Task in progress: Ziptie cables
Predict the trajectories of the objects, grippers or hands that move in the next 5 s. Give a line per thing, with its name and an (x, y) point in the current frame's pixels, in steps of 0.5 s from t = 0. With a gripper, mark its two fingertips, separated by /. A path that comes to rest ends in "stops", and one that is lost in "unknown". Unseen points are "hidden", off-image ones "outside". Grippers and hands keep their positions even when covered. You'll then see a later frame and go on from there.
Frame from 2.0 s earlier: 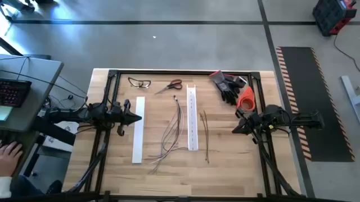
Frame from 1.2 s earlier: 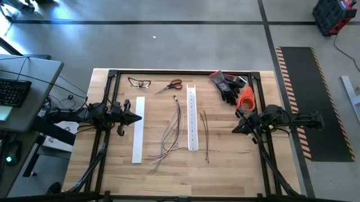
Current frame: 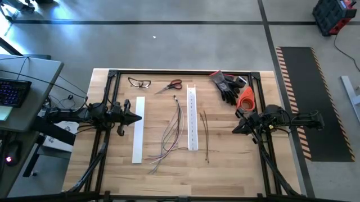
white slotted cable duct: (192, 118) (192, 118) (192, 118) (192, 118) (192, 118) (194, 118) (202, 120) (218, 124) (217, 139) (203, 99) (203, 94)
black zip tie: (206, 138) (206, 138) (206, 138) (206, 138) (206, 138) (206, 138) (213, 138) (230, 139) stops
black zip tie: (207, 135) (207, 135) (207, 135) (207, 135) (207, 135) (207, 135) (212, 134) (224, 131) stops
robot's left gripper: (142, 119)/(142, 119) (142, 117)/(142, 117) (141, 110)/(141, 110) (140, 104)/(140, 104) stops
robot's right gripper: (232, 132)/(232, 132) (231, 130)/(231, 130) (222, 109)/(222, 109) (202, 96)/(202, 96) (191, 98)/(193, 97) (192, 103)/(197, 101) (194, 102)/(194, 101) (215, 109)/(215, 109) (216, 120)/(216, 120) (196, 85)/(196, 85) (193, 81)/(193, 81)

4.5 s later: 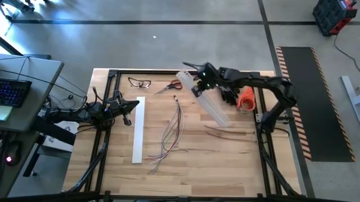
white slotted cable duct: (203, 99) (203, 94) (203, 90) stops
bundle of coloured wires: (172, 136) (172, 136) (172, 136) (172, 136) (172, 136) (172, 135) (172, 134) (174, 134) (178, 137) (182, 140) (186, 140)
robot's left gripper: (139, 102)/(139, 102) (139, 101)/(139, 101) (139, 102)/(139, 102) (140, 103)/(140, 103) (141, 104)/(141, 104) (141, 104)/(141, 104) (143, 106)/(143, 106) (144, 103)/(144, 104) (181, 112)/(179, 123) (206, 122)/(205, 134) (204, 131)/(203, 140)
robot's right gripper: (196, 85)/(196, 85) (193, 81)/(193, 81) (195, 75)/(198, 72) (192, 101)/(195, 95) (173, 99)/(178, 94) (172, 99)/(177, 95) (177, 99)/(177, 99) (176, 94)/(176, 94) (184, 103)/(184, 103) (193, 108)/(193, 108) (200, 115)/(200, 115)

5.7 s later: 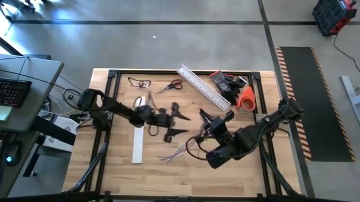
bundle of coloured wires: (191, 140) (191, 140) (192, 140) (195, 130) (192, 128) (188, 127) (187, 126) (186, 125) (187, 127) (190, 131) (193, 135)
robot's left gripper: (193, 121)/(191, 132) (207, 118)/(205, 130) (213, 119)/(213, 128) (208, 119)/(209, 121) (197, 122)/(197, 122) (186, 119)/(186, 119) (183, 118)/(183, 118) (183, 118)/(183, 118) (178, 117)/(178, 117) (178, 128)/(178, 129) (171, 124)/(170, 128)
robot's right gripper: (201, 111)/(201, 111) (198, 112)/(198, 112) (199, 115)/(199, 115) (205, 126)/(205, 126) (212, 140)/(212, 140) (207, 137)/(207, 137) (192, 146)/(199, 140) (192, 147)/(197, 143) (207, 149)/(207, 149) (217, 157)/(217, 157) (232, 160)/(232, 159)

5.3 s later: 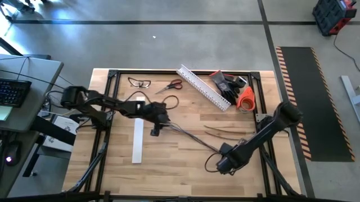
black zip tie: (230, 139) (230, 139) (230, 139) (221, 137) (206, 134) (205, 133) (205, 134) (205, 134) (205, 135) hidden hidden
robot's left gripper: (170, 121)/(169, 125) (169, 122)/(168, 127) (171, 127)/(169, 132) (180, 127)/(179, 132) (194, 134)/(192, 138) (192, 136)/(190, 140) (192, 138)/(190, 143) (192, 139)/(190, 143) (197, 135)/(195, 140) (200, 131)/(198, 135) (199, 128)/(198, 131)
robot's right gripper: (236, 160)/(239, 155) (238, 145)/(242, 139) (235, 141)/(236, 138) (220, 137)/(220, 137) (206, 137)/(206, 137) (209, 143)/(210, 140) (211, 149)/(214, 145) (214, 146)/(214, 146) (210, 141)/(210, 141) stops

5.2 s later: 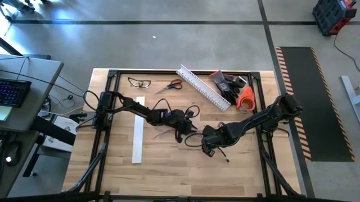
black zip tie: hidden hidden hidden hidden (178, 140) (179, 155) (178, 160) (179, 160) (184, 157) (193, 158) (195, 159)
robot's left gripper: (198, 129)/(197, 131) (197, 129)/(196, 131) (196, 130)/(196, 130) (196, 132)/(196, 132) (188, 130)/(188, 130) (175, 153)/(175, 153) (174, 159)/(174, 159) (176, 155)/(176, 155) (181, 146)/(181, 147) (178, 128)/(176, 133) (184, 124)/(182, 130)
robot's right gripper: (210, 140)/(210, 140) (210, 140)/(210, 140) (210, 141)/(210, 141) (212, 145)/(215, 141) (217, 153)/(220, 147) (204, 166)/(205, 161) (194, 176)/(190, 173) (192, 173)/(188, 173) (182, 170)/(182, 170) (186, 168)/(186, 168) (191, 175)/(191, 175)

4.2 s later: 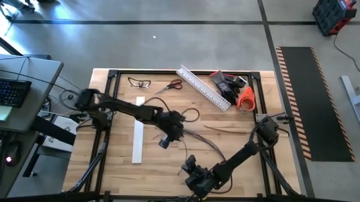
black zip tie: (186, 156) (197, 159) (194, 159) (191, 158) (190, 154) (192, 145) (193, 136) (193, 132) stops
robot's left gripper: (183, 136)/(181, 139) (178, 126)/(176, 131) (184, 124)/(182, 131) (182, 131)/(180, 136) (181, 135)/(181, 135) (180, 140)/(180, 140) (179, 145)/(177, 149) (189, 148)/(187, 154) (192, 145)/(190, 151) (193, 146)/(192, 148) (191, 148)/(191, 148)
robot's right gripper: (182, 167)/(182, 167) (190, 169)/(190, 169) (187, 178)/(187, 178) (188, 169)/(188, 169) (191, 167)/(191, 167) (189, 158)/(189, 158) (189, 146)/(189, 146) (190, 146)/(190, 146) (190, 146)/(190, 146) (190, 146)/(190, 146) (191, 146)/(191, 144)

